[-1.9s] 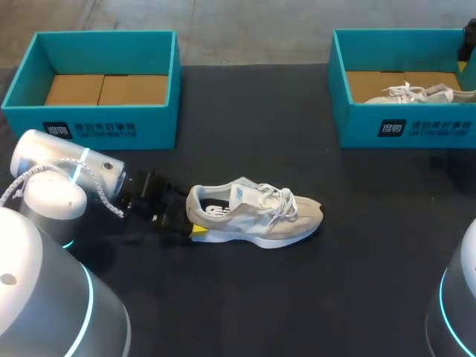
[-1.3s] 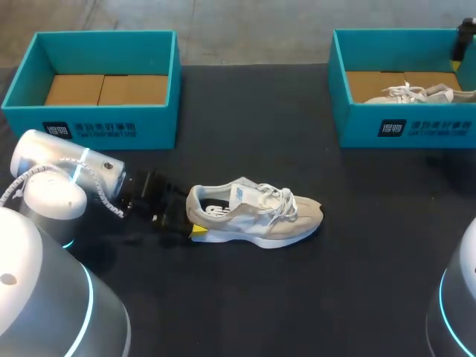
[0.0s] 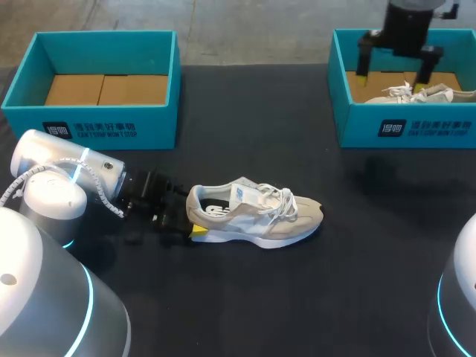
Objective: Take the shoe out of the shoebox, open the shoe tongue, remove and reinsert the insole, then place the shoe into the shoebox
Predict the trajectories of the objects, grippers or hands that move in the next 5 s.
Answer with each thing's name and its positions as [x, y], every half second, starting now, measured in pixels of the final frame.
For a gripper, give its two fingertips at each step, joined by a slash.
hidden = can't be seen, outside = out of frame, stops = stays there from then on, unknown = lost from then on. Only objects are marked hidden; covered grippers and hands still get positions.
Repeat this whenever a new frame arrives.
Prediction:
robot's right gripper: [366, 86]/[410, 92] [320, 99]/[363, 103] [317, 100]/[360, 104] [317, 100]/[360, 104] [299, 116]/[341, 120] [267, 125]/[311, 130] [247, 134]/[291, 138] [224, 160]/[269, 163] [208, 182]/[251, 181] [215, 194]/[256, 190] [222, 195]/[261, 190]

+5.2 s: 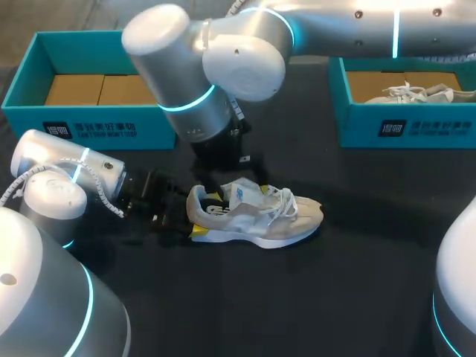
robot's right gripper: [224, 198]/[263, 192] [230, 203]/[267, 195] [238, 210]/[273, 200] [250, 201]/[267, 196] [266, 190]/[267, 189] [303, 190]/[304, 190] [312, 196]/[313, 196] [312, 197]/[332, 196] [307, 203]/[347, 204] [308, 188]/[348, 182] [303, 163]/[337, 142]

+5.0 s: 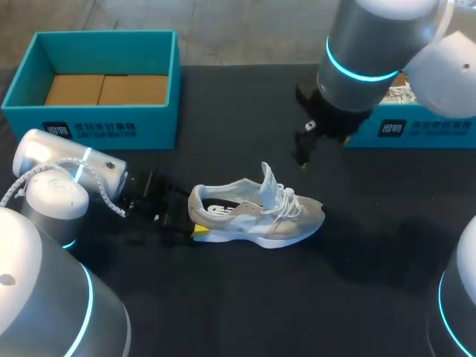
robot's right gripper: [303, 163]/[337, 142] [288, 168]/[307, 134] [288, 171]/[295, 133] [286, 174]/[293, 135] [242, 157]/[246, 131] [226, 161]/[226, 161] [222, 167]/[222, 167] [228, 182]/[228, 182] [236, 192]/[236, 192] [242, 202]/[242, 202] [239, 212]/[241, 207]

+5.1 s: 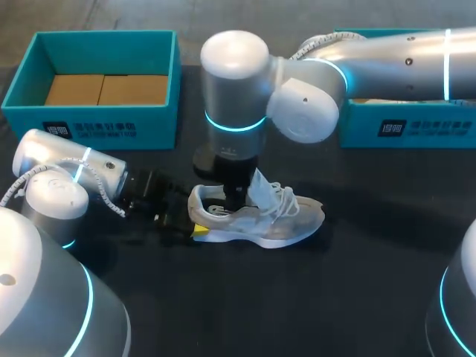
black insole with white logo: [257, 215] [257, 215] [257, 213] [258, 209] [259, 205] [257, 201] [242, 197] [230, 193] stops
robot's right gripper: [237, 213]/[240, 204] [234, 214]/[239, 201] [237, 216]/[240, 208] [239, 214]/[240, 213] [250, 203]/[250, 203] [250, 186]/[250, 185] [230, 178]/[230, 177] [216, 178]/[216, 178] [215, 181]/[215, 173] [225, 186]/[224, 177] [223, 190]/[221, 181]

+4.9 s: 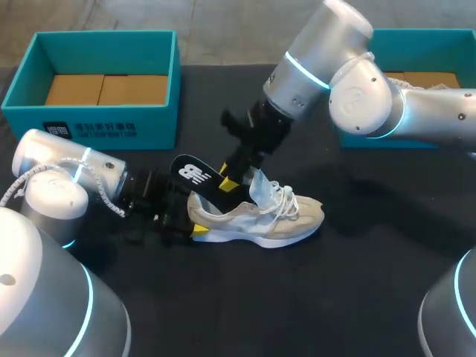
black insole with white logo: [229, 193] [229, 193] [219, 182] [209, 151] [195, 123] [186, 108] [187, 103] [195, 76] [223, 50] [248, 49] [264, 73]
robot's right gripper: [223, 189]/[222, 180] [220, 190]/[219, 186] [212, 175]/[212, 175] [202, 137]/[202, 137] [186, 110]/[186, 109] [177, 94]/[178, 93] [177, 94]/[178, 93] [190, 58]/[190, 58] [219, 23]/[220, 23] [245, 26]/[245, 26] [261, 56]/[261, 56]

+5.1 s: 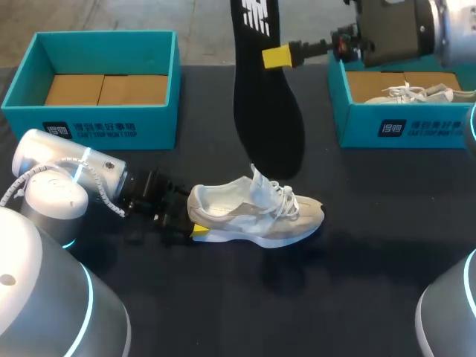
black insole with white logo: [267, 78] [282, 99] [298, 121] [302, 130] stops
robot's left gripper: [212, 204]/[208, 229] [212, 204]/[208, 229] [212, 204]/[208, 229] [212, 204]/[208, 229] [212, 204]/[208, 229] [207, 201]/[203, 230] [200, 199]/[196, 229] [197, 192]/[192, 221] [191, 192]/[187, 222] [190, 191]/[188, 221] [191, 185]/[189, 217]
robot's right gripper: [264, 60]/[265, 60] [281, 81]/[281, 81] [298, 99]/[298, 99] [303, 108]/[303, 108] stops

